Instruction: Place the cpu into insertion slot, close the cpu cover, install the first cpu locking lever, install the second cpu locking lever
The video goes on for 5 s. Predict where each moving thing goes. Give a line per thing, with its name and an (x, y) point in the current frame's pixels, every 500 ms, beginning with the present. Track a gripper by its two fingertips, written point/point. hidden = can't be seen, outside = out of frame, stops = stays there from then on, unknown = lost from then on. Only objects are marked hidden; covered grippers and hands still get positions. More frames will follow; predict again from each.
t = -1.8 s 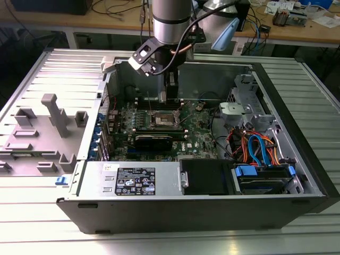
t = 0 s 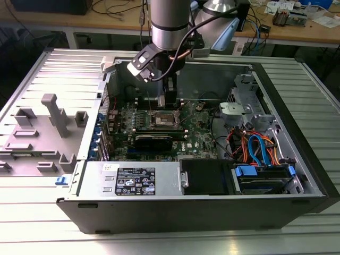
square silver CPU: (168, 101) (168, 103) (167, 105) (166, 106) (166, 107) (166, 108) (166, 109) (166, 110) (166, 111) (165, 113) (165, 115)
gripper: (169, 107)/(168, 96) (169, 108)/(168, 97) (168, 111)/(167, 100) (168, 113)/(167, 101) (167, 114)/(166, 103) (167, 114)/(166, 103) (167, 114)/(166, 103) (167, 114)/(166, 103) (167, 117)/(166, 106) (167, 119)/(166, 108) (166, 120)/(165, 110)

